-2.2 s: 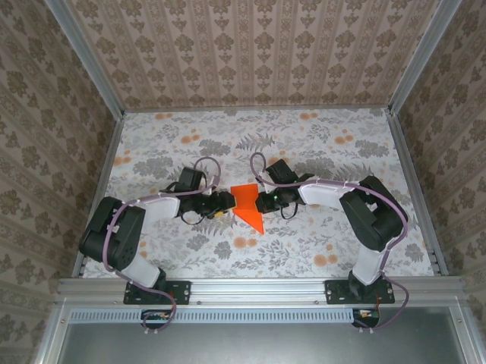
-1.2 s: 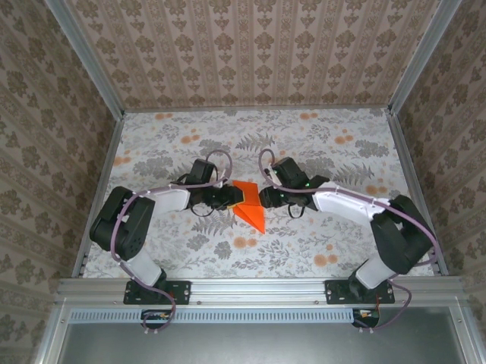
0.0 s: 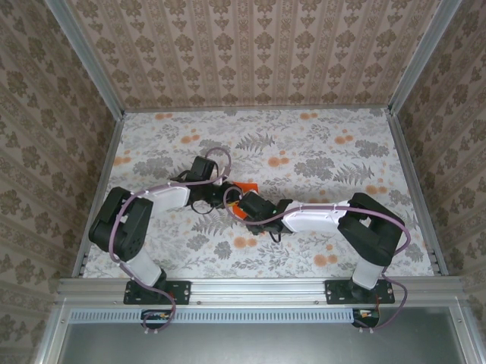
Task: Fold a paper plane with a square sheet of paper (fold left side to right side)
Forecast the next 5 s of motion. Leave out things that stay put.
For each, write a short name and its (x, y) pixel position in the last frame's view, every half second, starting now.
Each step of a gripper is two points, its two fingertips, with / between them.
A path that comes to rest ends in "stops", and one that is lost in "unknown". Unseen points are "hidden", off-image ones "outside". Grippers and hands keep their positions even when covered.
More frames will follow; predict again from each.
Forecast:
robot's left gripper: (238, 201)/(243, 198) (229, 195)/(238, 190) (232, 205)/(237, 202) (239, 206)/(245, 202) stops
robot's right gripper: (252, 221)/(257, 218) (253, 222)/(254, 221) (254, 224)/(255, 224) (253, 224)/(254, 224) (253, 223)/(254, 223) (251, 223)/(255, 222) (251, 207)/(259, 208) (249, 210)/(253, 211) (253, 211)/(253, 211) (257, 210)/(257, 210) (260, 211)/(260, 211)

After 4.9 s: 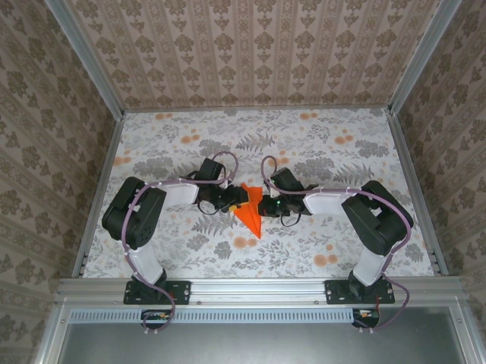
robot's left gripper: (239, 207)/(248, 202) (239, 207)/(248, 202) (239, 207)/(248, 202) (239, 207)/(248, 202) (239, 207)/(248, 202) (239, 207)/(247, 202) (239, 207)/(247, 202) (239, 207)/(248, 202) (237, 207)/(246, 203) (251, 198)/(255, 197) (252, 204)/(254, 203)

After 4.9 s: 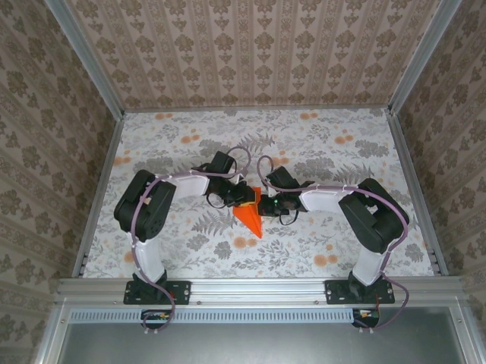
robot's right gripper: (259, 212)/(259, 212) (259, 212)/(259, 212) (258, 207)/(263, 207) (249, 223)/(251, 223) (251, 227)/(253, 227) (253, 229)/(256, 229) (254, 231)/(256, 231) (255, 233)/(257, 233) (257, 235)/(258, 235) (260, 237)/(260, 237) (262, 240)/(262, 240)

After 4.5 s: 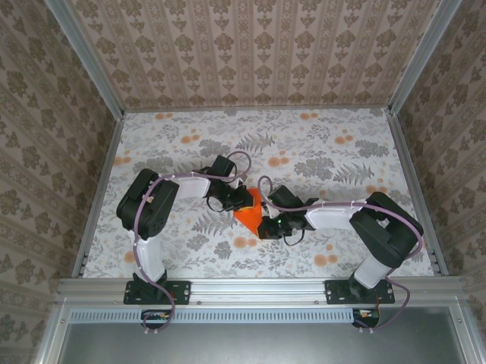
robot's left gripper: (250, 208)/(252, 207) (250, 208)/(252, 207) (250, 208)/(252, 207) (250, 208)/(252, 207) (248, 206)/(252, 205) (251, 212)/(251, 212) (254, 216)/(254, 216) (254, 217)/(254, 217) (252, 214)/(252, 214) (244, 201)/(244, 201) (238, 192)/(238, 192)
robot's right gripper: (260, 237)/(260, 237) (262, 240)/(262, 240) (265, 235)/(265, 235) (256, 227)/(256, 227) stops

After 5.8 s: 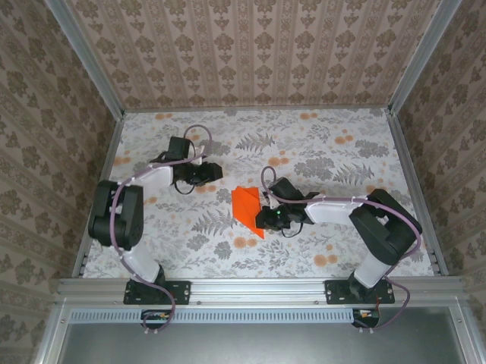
orange paper sheet: (248, 208) (248, 208) (248, 208) (249, 206) (249, 206) (249, 191) (248, 168) (251, 165) (251, 166) (251, 168) (255, 170)
robot's left gripper: (217, 179)/(223, 176) (228, 201)/(236, 196) (234, 204)/(242, 199) (239, 202)/(247, 197) (247, 195)/(250, 193) (248, 181)/(248, 181) (247, 153)/(247, 153) (249, 150)/(249, 150) (249, 151)/(249, 151) (249, 152)/(249, 152) (228, 154)/(235, 151)
robot's right gripper: (257, 225)/(260, 226) (258, 205)/(268, 205) (254, 203)/(256, 202) (260, 201)/(260, 201) (259, 203)/(262, 203) (269, 189)/(285, 194) (267, 193)/(279, 199) (254, 195)/(262, 200) (257, 183)/(262, 186) (259, 183)/(261, 184) (264, 183)/(265, 183)

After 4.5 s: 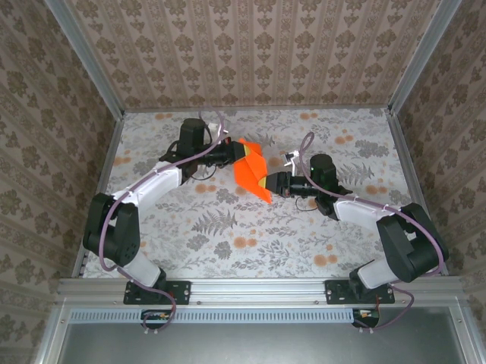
orange paper sheet: (251, 168) (255, 170) (258, 172) (261, 174) (263, 190) (265, 200) (265, 200) (266, 200) (266, 200) (264, 199) (261, 200)
robot's left gripper: (249, 152)/(249, 152) (228, 154)/(234, 151) (194, 165)/(209, 161) (170, 169)/(190, 163) (170, 173)/(191, 167) (180, 175)/(198, 169) (205, 178)/(217, 172) (235, 188)/(246, 183) (249, 190)/(256, 186) (250, 185)/(250, 185) (248, 187)/(248, 187)
robot's right gripper: (259, 183)/(261, 184) (264, 183)/(265, 183) (280, 178)/(280, 178) (283, 180)/(283, 180) (271, 204)/(272, 203) (261, 219)/(267, 210) (261, 207)/(276, 198) (276, 191)/(298, 188) (283, 185)/(304, 188) (277, 190)/(294, 192) (268, 186)/(280, 189)

